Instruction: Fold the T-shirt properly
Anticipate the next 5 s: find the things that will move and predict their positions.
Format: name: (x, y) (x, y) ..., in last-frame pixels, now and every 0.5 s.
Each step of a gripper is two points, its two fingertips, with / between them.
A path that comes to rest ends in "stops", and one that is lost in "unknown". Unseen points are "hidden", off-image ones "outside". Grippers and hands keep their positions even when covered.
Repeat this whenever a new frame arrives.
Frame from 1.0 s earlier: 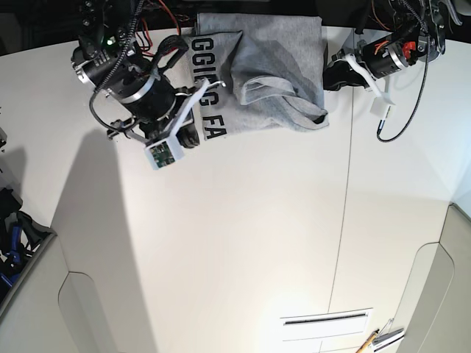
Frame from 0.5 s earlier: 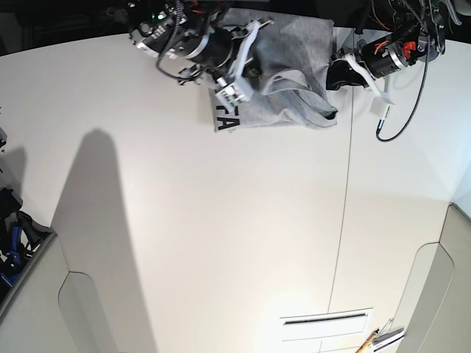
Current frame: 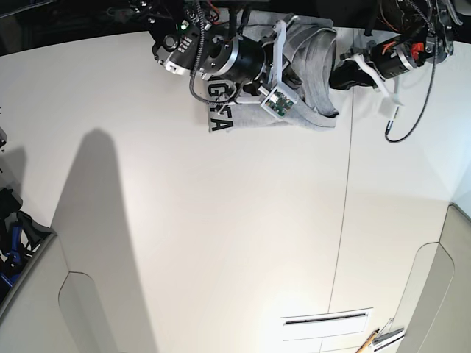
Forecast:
grey T-shirt with black lettering: (271, 72) (271, 72) (271, 72) (265, 84) (203, 140) (102, 147) (77, 132) (71, 124) (68, 119) stops
robot's left gripper: (328, 82)/(327, 82) (394, 102)/(393, 102) (394, 103)/(393, 103) (393, 103)/(392, 103) (393, 103)/(392, 103) (392, 105)/(391, 105) (392, 106)/(391, 105) (382, 102)/(382, 102) (384, 11)/(384, 10) outside outside
robot's right gripper: (290, 89)/(290, 89) (248, 102)/(248, 102) (267, 78)/(267, 78) (261, 71)/(261, 71) (170, 139)/(170, 140) (77, 126)/(77, 126) (52, 130)/(52, 130) (38, 182)/(38, 182) (69, 14)/(69, 14) outside outside

